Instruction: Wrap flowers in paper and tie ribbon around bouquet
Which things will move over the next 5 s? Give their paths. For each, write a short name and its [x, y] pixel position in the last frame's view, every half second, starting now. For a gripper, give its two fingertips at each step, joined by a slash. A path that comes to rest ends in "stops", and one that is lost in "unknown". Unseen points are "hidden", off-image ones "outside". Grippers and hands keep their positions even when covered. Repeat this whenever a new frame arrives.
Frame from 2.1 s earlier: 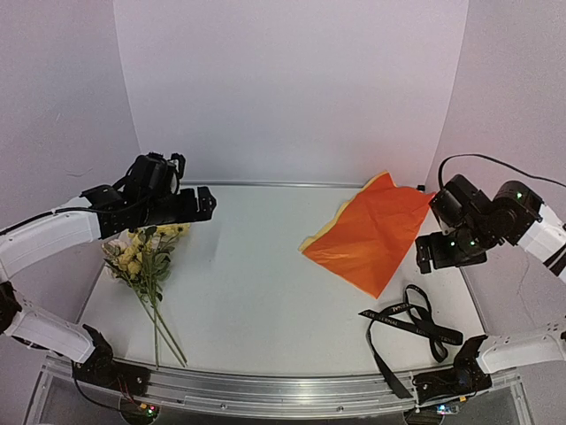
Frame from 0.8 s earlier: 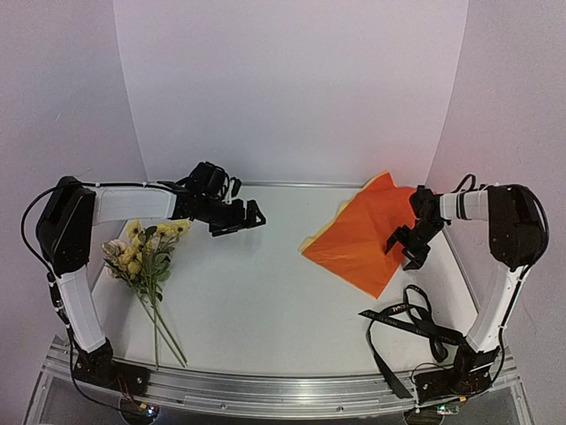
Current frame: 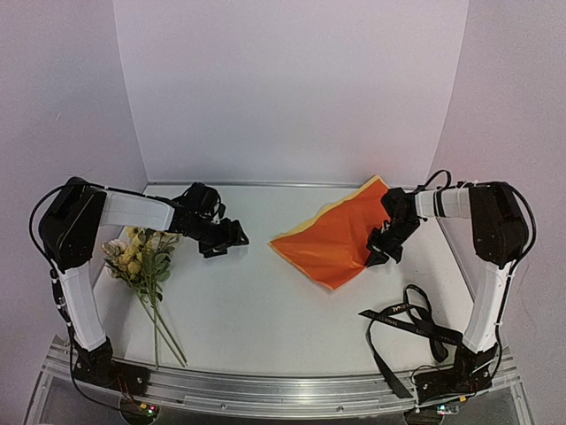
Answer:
orange and yellow wrapping paper: [343, 234] [310, 250] [305, 248] [303, 248] [302, 248] [298, 246] [252, 242] [249, 251] [260, 243] [267, 243] [267, 249]
robot's left gripper: [227, 251]/[248, 242] [219, 267]/[235, 255] [218, 284]/[233, 270] [222, 269]/[235, 255] [226, 272]/[237, 259] [237, 259]/[237, 259] [209, 221]/[209, 221] [288, 251]/[288, 251] [320, 294]/[320, 294] [322, 291]/[322, 291] [328, 295]/[328, 295]
robot's right gripper: [366, 265]/[367, 265] [340, 281]/[340, 282] [329, 281]/[329, 281] [328, 283]/[328, 283] [327, 282]/[327, 282] [322, 281]/[322, 281] [298, 276]/[318, 283] [336, 264]/[363, 273] [337, 246]/[368, 259] [359, 232]/[390, 245] [345, 237]/[375, 251]

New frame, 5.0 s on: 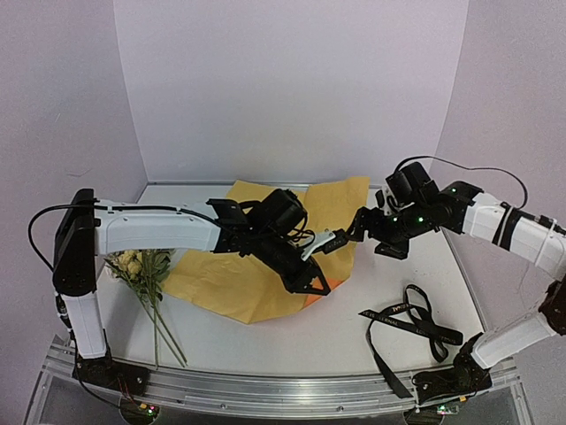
orange and yellow wrapping paper: [267, 249] [271, 258] [277, 267] [287, 272] stops
bunch of yellow flowers: [147, 270] [147, 270] [147, 270] [147, 270] [147, 270] [147, 270] [147, 270] [149, 269] [150, 259] [146, 232] [163, 192]
robot's left gripper: [328, 294]/[328, 294] [325, 320]/[325, 320] [309, 342]/[310, 343] [285, 311]/[292, 317] [215, 262]/[230, 257] [134, 287]/[164, 266] [134, 305]/[162, 286] [145, 304]/[165, 293] [152, 295]/[156, 294] [143, 269]/[146, 268] [166, 230]/[169, 228]
robot's right gripper: [346, 236]/[376, 250] [354, 275]/[377, 286] [347, 288]/[359, 299] [368, 300]/[369, 300] [356, 298]/[356, 298] [341, 290]/[362, 304] [347, 297]/[376, 308] [351, 301]/[380, 308] [351, 301]/[381, 309] [347, 298]/[378, 304] [356, 282]/[385, 293]

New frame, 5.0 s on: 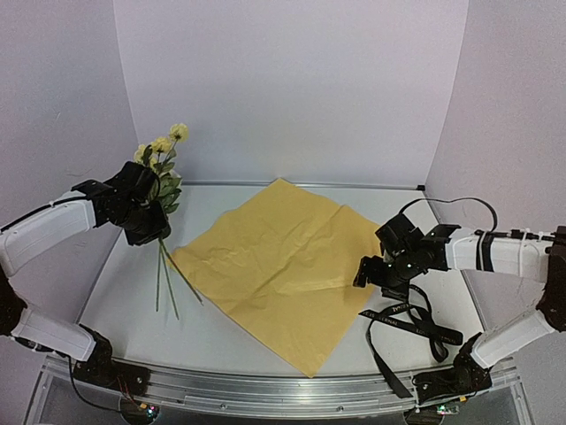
orange and yellow wrapping paper: [285, 270] [285, 270] [283, 269] [277, 270] stops
bunch of yellow flowers: [159, 193] [221, 183] [254, 183] [265, 191] [278, 197] [286, 206] [293, 221] stops
robot's left gripper: [161, 233]/[165, 232] [236, 213]/[239, 212] [253, 217]/[256, 215] [262, 220]/[265, 219] [276, 231]/[279, 229] [282, 240]/[285, 239] [266, 240]/[289, 232] [183, 257]/[205, 241] [184, 296]/[201, 277] [204, 302]/[210, 294] [205, 301]/[206, 301]
robot's right gripper: [355, 283]/[384, 293] [359, 274]/[382, 287] [360, 277]/[370, 285] [351, 288]/[352, 288] [350, 302]/[351, 303] [354, 304]/[358, 306] [358, 303]/[376, 309] [338, 280]/[363, 284] [330, 293]/[356, 292] [329, 295]/[355, 292] [289, 269]/[318, 266]

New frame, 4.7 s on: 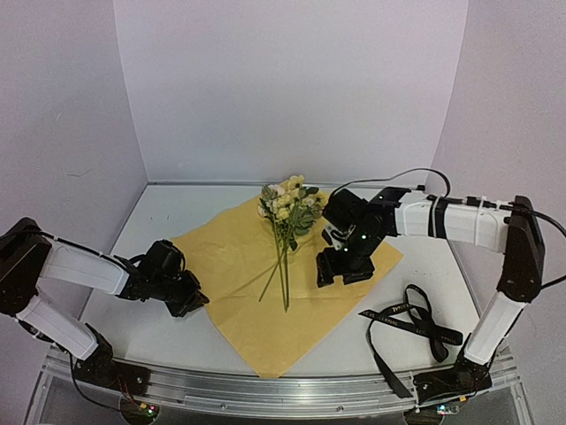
bunch of yellow flowers: [293, 221] [293, 221] [292, 222] [291, 221] [288, 218] [287, 221] [287, 222] [287, 222] [286, 223] [289, 233] [291, 240]
robot's left gripper: [207, 301]/[207, 300] [209, 297]/[209, 297] [208, 297]/[209, 296] [205, 296]/[206, 296] [204, 296]/[204, 296] [200, 289]/[201, 289] [202, 287]/[202, 286] [202, 286]/[203, 286] [198, 287]/[199, 287] [188, 294]/[195, 284] [170, 287]/[184, 271]
robot's right gripper: [318, 285]/[344, 282] [283, 266]/[313, 263] [272, 258]/[298, 256] [280, 261]/[290, 260] [278, 258]/[287, 258] [272, 254]/[303, 253] [291, 316]/[309, 285] [281, 371]/[280, 330] [261, 359]/[259, 338] [263, 348]/[263, 348] [270, 317]/[270, 316]

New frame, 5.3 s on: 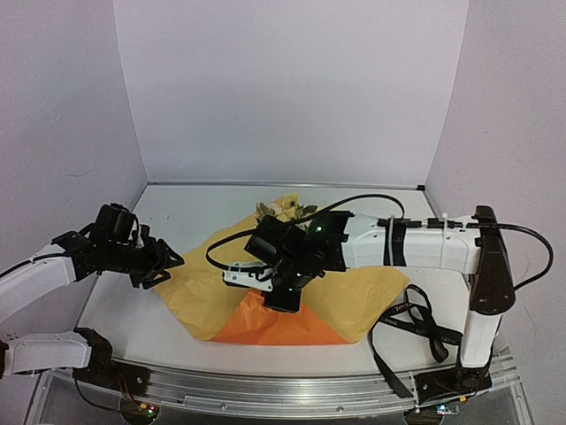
orange and yellow wrapping paper: [280, 283] [278, 280] [280, 277] [280, 272] [281, 269] [279, 269] [281, 266] [284, 264] [281, 262] [279, 263] [273, 262]
bunch of yellow flowers: [291, 241] [289, 237] [290, 234] [289, 228] [288, 227] [287, 227] [287, 225] [287, 223] [287, 222] [285, 222] [279, 221]
robot's left gripper: [169, 275]/[183, 261] [180, 262]/[192, 251] [192, 281]/[203, 272] [193, 292]/[204, 285] [187, 288]/[201, 280] [184, 258]/[198, 251] [213, 282]/[223, 279] [204, 281]/[214, 276] [189, 225]/[200, 219] [190, 272]/[198, 266] [179, 285]/[188, 278]
robot's right gripper: [270, 298]/[270, 298] [264, 279]/[264, 278] [259, 275]/[259, 274] [253, 262]/[253, 262] [251, 255]/[251, 255] [259, 255]/[259, 255] [259, 253]/[259, 252] [258, 251]/[258, 250] [257, 254]/[257, 253] [255, 252]/[256, 252] [253, 249]/[253, 248]

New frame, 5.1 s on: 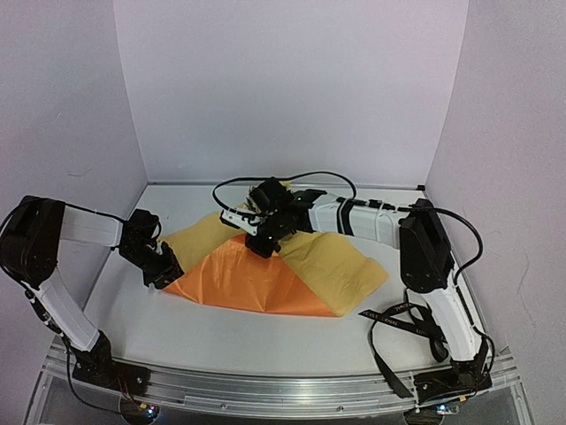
robot's left gripper: [178, 286]/[186, 280] [170, 275]/[183, 268] [190, 253]/[199, 250] [199, 284]/[203, 282] [201, 289]/[204, 288] [201, 289]/[204, 288] [201, 289]/[204, 288] [201, 290]/[204, 288] [201, 290]/[204, 289] [206, 304]/[209, 302] [205, 310]/[208, 309]
robot's right gripper: [249, 245]/[249, 244] [255, 251]/[256, 251] [256, 251]/[256, 250] [258, 249]/[258, 249] [258, 259]/[270, 239] [285, 254]/[313, 243] [302, 290]/[330, 284] [307, 304]/[325, 302] [318, 310]/[322, 309] [332, 317]/[332, 317] [345, 316]/[357, 315]

